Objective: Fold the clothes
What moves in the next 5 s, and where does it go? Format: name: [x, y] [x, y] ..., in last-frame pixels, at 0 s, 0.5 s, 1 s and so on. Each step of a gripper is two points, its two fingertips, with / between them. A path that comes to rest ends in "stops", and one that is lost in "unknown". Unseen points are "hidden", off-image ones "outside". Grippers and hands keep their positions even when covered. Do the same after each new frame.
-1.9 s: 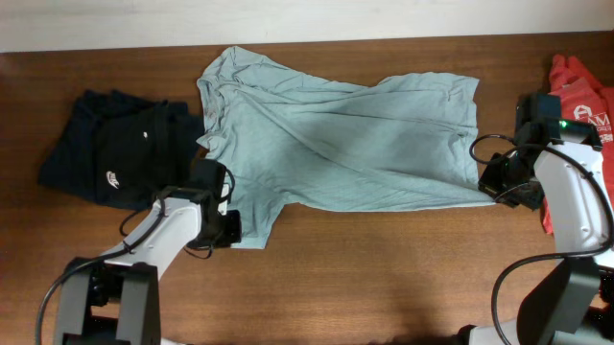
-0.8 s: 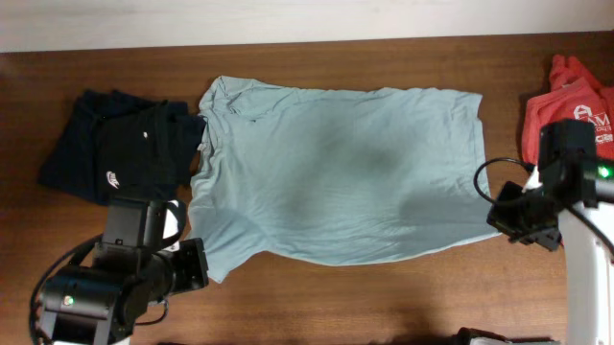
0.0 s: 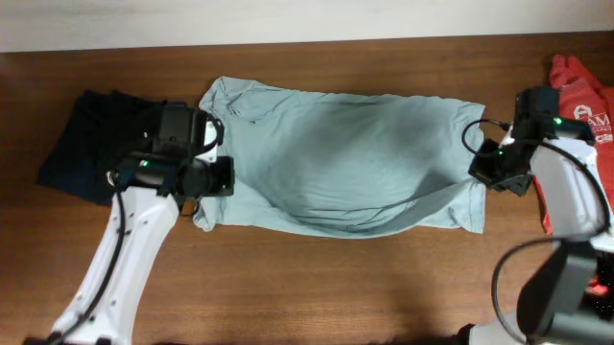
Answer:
light blue t-shirt: [338, 161] [338, 154] [338, 153] [338, 153] [338, 153] [339, 157] [343, 172] stops
robot's left gripper: [220, 176]/[220, 176] [220, 138]/[220, 138] [217, 134]/[217, 134] [184, 155]/[209, 153] [200, 206]/[224, 204] [213, 207]/[213, 207] [192, 225]/[192, 225] [173, 197]/[191, 194] [212, 177]/[231, 180] [227, 158]/[250, 163] [243, 132]/[264, 130]
robot's right gripper: [480, 179]/[481, 179] [472, 153]/[472, 153] [469, 150]/[471, 152] [469, 177]/[497, 199] [460, 207]/[488, 229] [465, 214]/[472, 220] [489, 239]/[489, 239] [490, 223]/[510, 240] [477, 178]/[498, 194] [459, 159]/[480, 174] [453, 150]/[474, 164]

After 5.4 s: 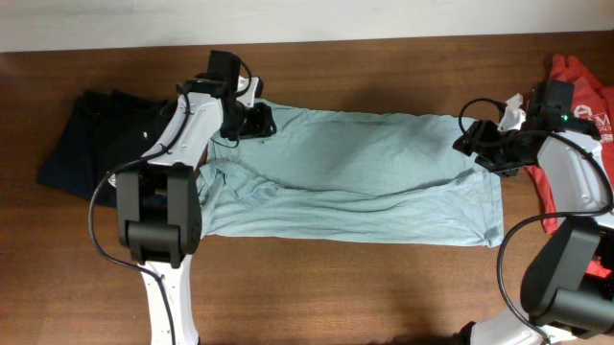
robot's left gripper: [255, 132]/[275, 129] [259, 139]/[274, 136] [266, 136]/[266, 136] [247, 134]/[261, 132] [248, 139]/[260, 137] [248, 131]/[261, 128] [254, 125]/[254, 125] [248, 97]/[248, 97] [246, 108]/[246, 108] stops
robot's right gripper: [454, 145]/[475, 159] [454, 145]/[475, 159] [454, 145]/[475, 159] [454, 146]/[475, 160] [454, 148]/[474, 162] [454, 148]/[474, 162] [455, 149]/[476, 162] [475, 137]/[495, 153] [474, 114]/[491, 130] [484, 118]/[500, 135] [480, 127]/[482, 129]

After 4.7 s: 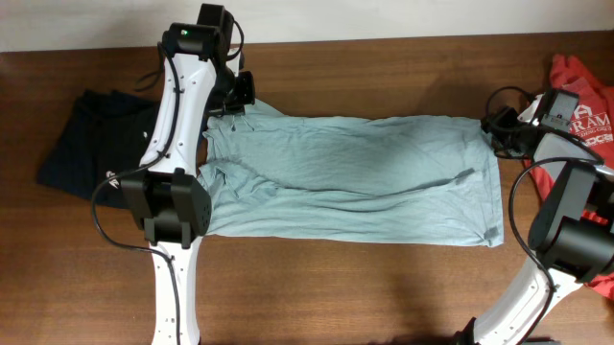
light blue t-shirt: [343, 178] [343, 178] [342, 181] [341, 185] [336, 190] stops
robot's left gripper: [244, 111]/[244, 111] [243, 110]/[243, 110] [234, 104]/[234, 104] [229, 116]/[229, 116] [235, 134]/[235, 134] [234, 162]/[234, 162] [229, 171]/[229, 171] [215, 175]/[232, 178] [174, 96]/[208, 101] [167, 88]/[208, 94] [165, 81]/[210, 88]
robot's right gripper: [483, 120]/[497, 136] [478, 130]/[478, 131] [490, 113]/[491, 113] [500, 142]/[500, 142] [494, 162]/[495, 162] [496, 177]/[498, 178] [499, 186]/[503, 188] [496, 178]/[514, 188] [493, 126]/[520, 142] [505, 161]/[535, 185] [489, 188]/[511, 210]

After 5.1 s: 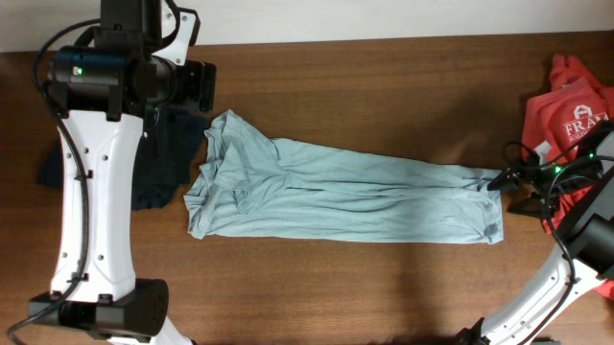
light blue t-shirt: [334, 193] [334, 193] [339, 193] [377, 189] [363, 189] [346, 189] [334, 189] stops
robot's left gripper: [165, 81]/[210, 88] [165, 81]/[210, 88] [165, 81]/[210, 88] [165, 76]/[210, 83] [164, 73]/[210, 80] [161, 73]/[208, 80] [161, 73]/[207, 80] [156, 71]/[203, 78] stops
robot's right gripper: [487, 188]/[509, 210] [468, 195]/[483, 208] [486, 206]/[486, 206] [538, 172]/[538, 173] [463, 147]/[464, 147] [372, 155]/[373, 155] [347, 188]/[363, 181] [386, 159]/[397, 157] [358, 201]/[358, 201] [351, 195]/[351, 195] [354, 194]/[367, 192]

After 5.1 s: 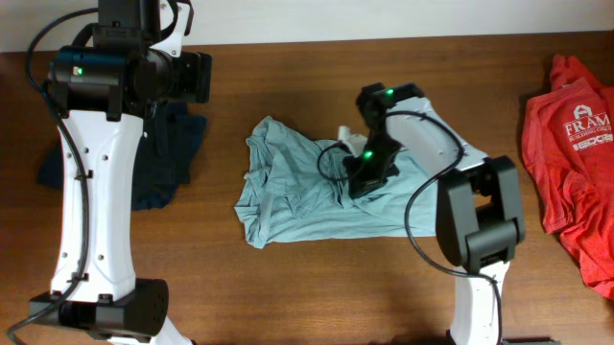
light blue t-shirt: [334, 189] [330, 189] [330, 189] [330, 189] [330, 189] [331, 189] [334, 190] [282, 188] [254, 188] [260, 189] [262, 189]
robot's left gripper: [155, 69]/[203, 76] [155, 73]/[203, 81] [150, 81]/[208, 91] [203, 147]/[246, 147] [229, 187]/[261, 180] [258, 183]/[287, 174] [282, 189]/[283, 189] [208, 157]/[210, 157] [252, 147]/[254, 148] [251, 173]/[252, 174] [255, 178]/[292, 203]
robot's right gripper: [351, 197]/[355, 196] [326, 229]/[333, 225] [349, 196]/[373, 185] [486, 89]/[532, 100] [487, 93]/[529, 106] [487, 95]/[527, 108] [487, 96]/[526, 108] stops

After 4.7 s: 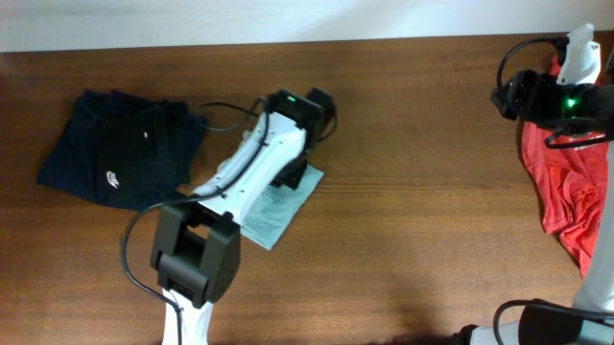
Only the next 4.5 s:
robot's left gripper: [264, 179]/[266, 180] [239, 174]/[278, 201] [230, 160]/[243, 161] [259, 195]/[259, 195] [269, 205]/[271, 205] [239, 172]/[239, 172] [261, 231]/[261, 231] [236, 170]/[236, 170] [276, 158]/[276, 158] [318, 168]/[318, 168]
robot's right gripper: [492, 96]/[530, 108] [492, 96]/[530, 108] [452, 103]/[486, 108] [448, 108]/[480, 113] stops

